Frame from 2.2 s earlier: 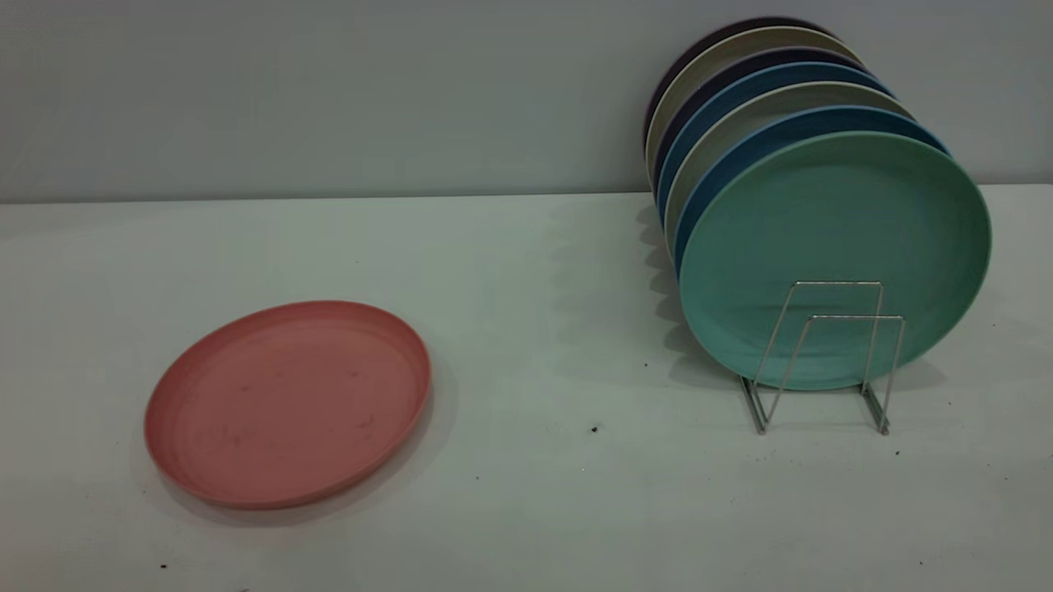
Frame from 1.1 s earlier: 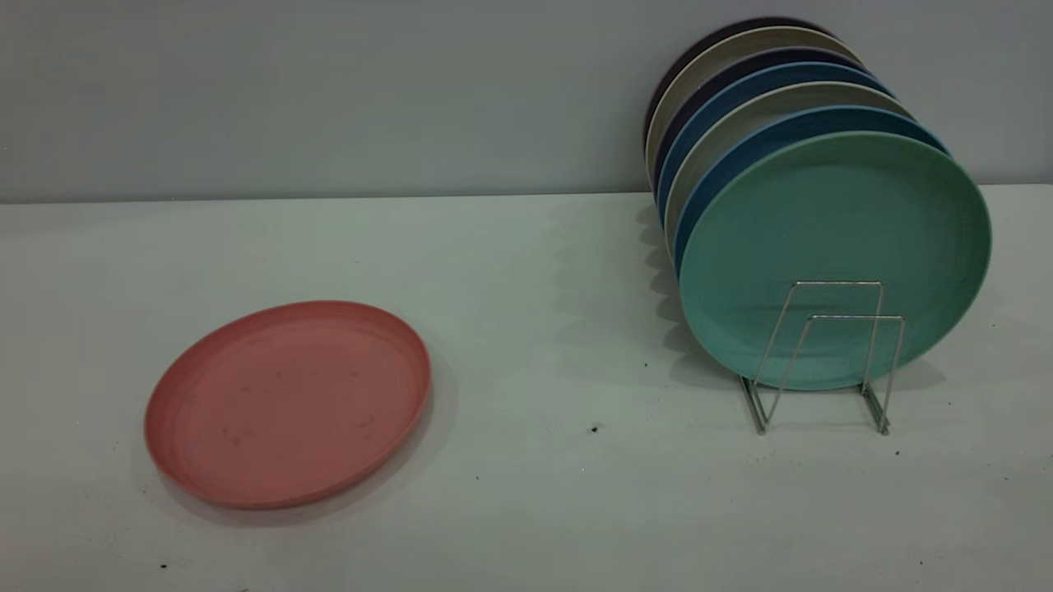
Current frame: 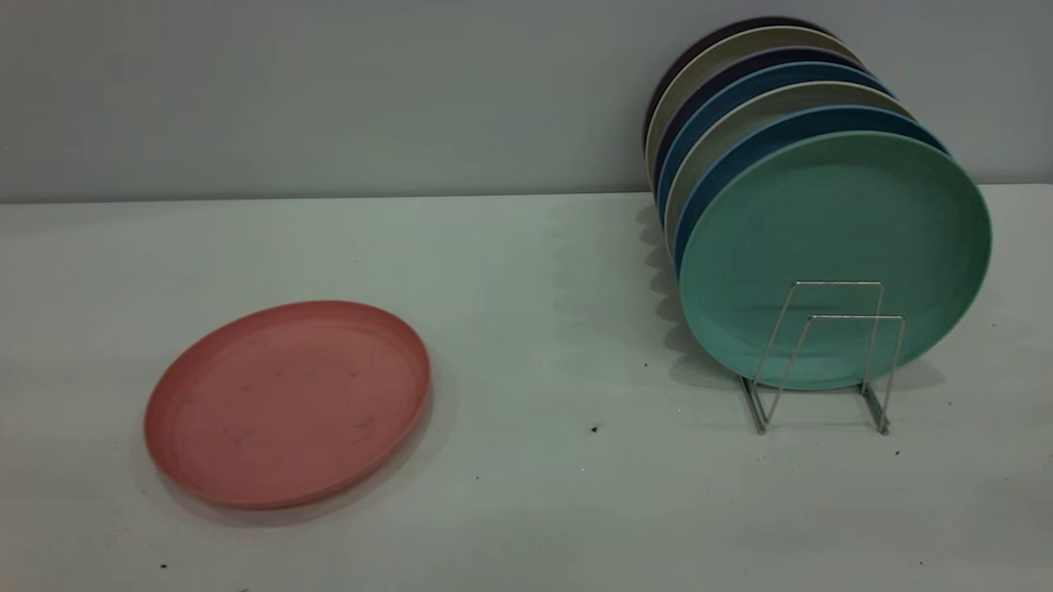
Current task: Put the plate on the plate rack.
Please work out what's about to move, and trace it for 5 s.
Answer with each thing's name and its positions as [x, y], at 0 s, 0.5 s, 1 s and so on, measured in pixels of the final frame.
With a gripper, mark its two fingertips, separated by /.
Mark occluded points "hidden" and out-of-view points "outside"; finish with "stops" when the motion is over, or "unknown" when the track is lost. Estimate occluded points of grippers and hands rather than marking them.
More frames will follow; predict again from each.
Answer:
pink plate: [288, 403] [288, 403] [288, 403] [288, 403] [289, 405] [298, 419] [320, 337] [356, 252] [424, 200] [513, 217] [594, 234]
robot's left gripper: outside outside [73, 425]/[128, 405] [127, 450]/[176, 428] [139, 462]/[186, 439] [173, 445]/[176, 443] [177, 331]/[179, 330] [252, 196]/[254, 196] [289, 181]/[290, 180] [402, 190]/[403, 190] [473, 208]/[474, 208]
robot's right gripper: outside outside outside outside outside outside [979, 193]/[1026, 210] [834, 206]/[875, 230] [760, 170]/[794, 195] [734, 183]/[766, 207] [741, 185]/[775, 207]

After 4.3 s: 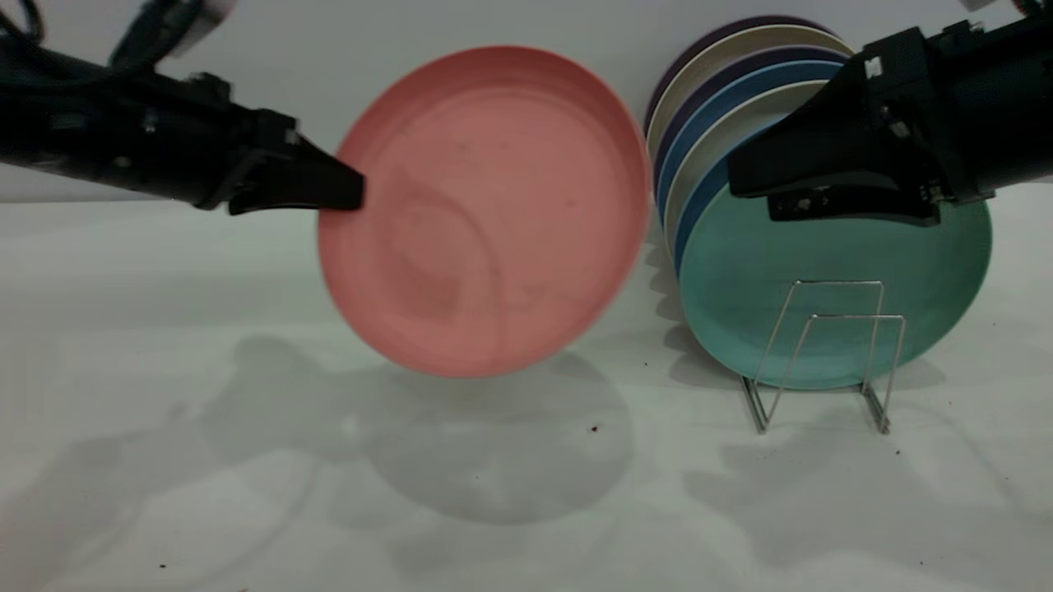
pink plate: [484, 211] [565, 228] [646, 245] [721, 262] [806, 268] [862, 243] [885, 156] [879, 165] [869, 193] [869, 238] [857, 285]
robot's left gripper: [358, 190]/[359, 190] [448, 202]/[449, 202] [538, 209]/[539, 208] [511, 211]/[524, 210] [326, 180]/[363, 164] [287, 200]/[324, 190] [259, 214]/[301, 209] [259, 214]/[300, 209] [258, 214]/[300, 209] [257, 214]/[299, 210] [220, 221]/[267, 213]
robot's right gripper: [737, 174]/[768, 199] [741, 186]/[775, 208] [737, 180]/[767, 203] [775, 211]/[787, 215] [830, 226]/[835, 216] [870, 144]/[866, 127] [890, 66]/[887, 47] [889, 81]/[886, 62] [859, 134]/[855, 116] [863, 172]/[854, 135] [895, 96]/[922, 97]

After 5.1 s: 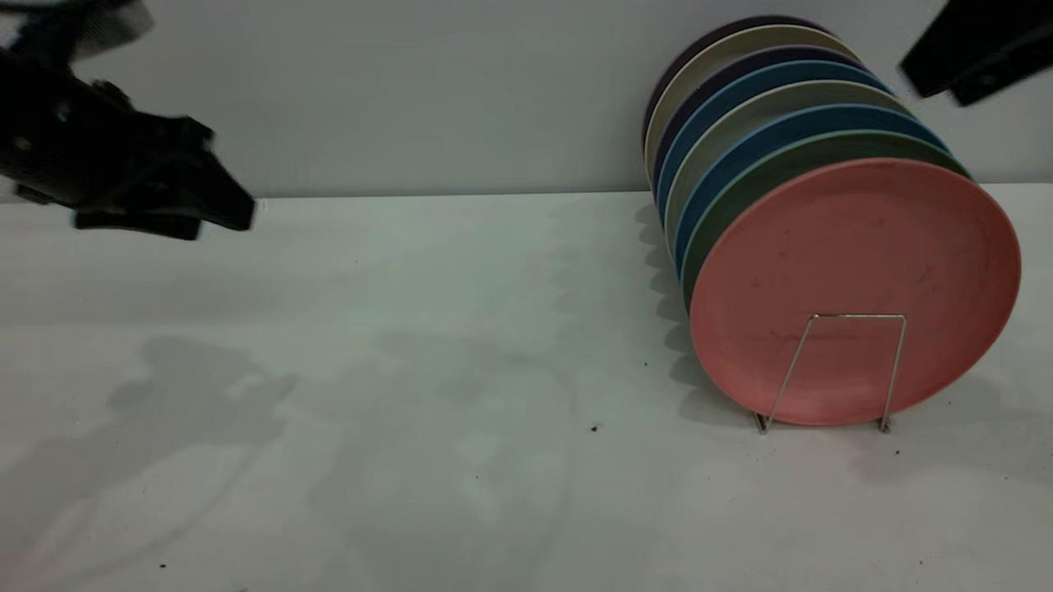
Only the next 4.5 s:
robot's left gripper: [198, 221]/[247, 211] outside outside outside outside outside outside outside outside outside
robot's right gripper: [920, 83]/[956, 97] outside outside outside outside outside outside outside outside outside

